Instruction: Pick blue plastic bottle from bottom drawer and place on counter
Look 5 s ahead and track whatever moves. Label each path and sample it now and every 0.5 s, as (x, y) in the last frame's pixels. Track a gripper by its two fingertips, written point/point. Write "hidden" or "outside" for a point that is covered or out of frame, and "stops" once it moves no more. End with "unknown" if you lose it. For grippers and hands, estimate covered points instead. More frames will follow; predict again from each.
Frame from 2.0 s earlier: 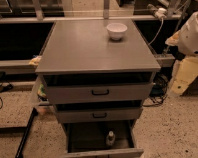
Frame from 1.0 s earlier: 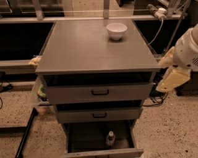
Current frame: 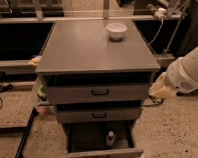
robot gripper: (150, 95)/(149, 91) (148, 112)/(147, 108) (143, 135)/(142, 131) (138, 139)/(138, 135) (135, 141)/(135, 137) (130, 139)/(130, 136) (123, 138)/(123, 135) (122, 139)/(122, 136) (120, 139)/(120, 137) (119, 142)/(118, 134) (119, 151)/(118, 126)

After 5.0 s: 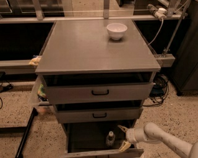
clear plastic bottle with white cap: (110, 139) (110, 139) (110, 139) (110, 139) (110, 137) (111, 139) (115, 140) (116, 137) (115, 133) (116, 129) (115, 124)
robot gripper: (119, 151)/(118, 126) (118, 151)/(116, 124) (114, 150)/(114, 123) (110, 146)/(111, 126) (107, 143)/(108, 131) (109, 143)/(109, 132) (112, 145)/(112, 134) (112, 141)/(112, 129) (111, 137)/(112, 125) (112, 133)/(112, 122) (112, 128)/(112, 116)

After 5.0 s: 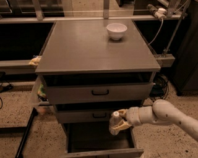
clear plastic bottle with white cap: (115, 124) (111, 113) (109, 108) (109, 99) (108, 77) (108, 72) (108, 64) (109, 50) (109, 38) stops
robot gripper: (112, 128)/(112, 116) (106, 118)/(107, 104) (103, 113)/(105, 98) (103, 104)/(104, 89) (101, 81)/(104, 65) (101, 77)/(104, 60) (101, 69)/(104, 52) (102, 54)/(105, 38) (102, 41)/(105, 27) (102, 40)/(105, 27) (102, 40)/(105, 29)

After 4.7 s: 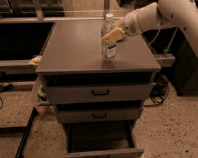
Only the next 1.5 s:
robot gripper: (102, 39)/(105, 28) (103, 40)/(105, 29) (103, 41)/(106, 31) (103, 42)/(106, 32)

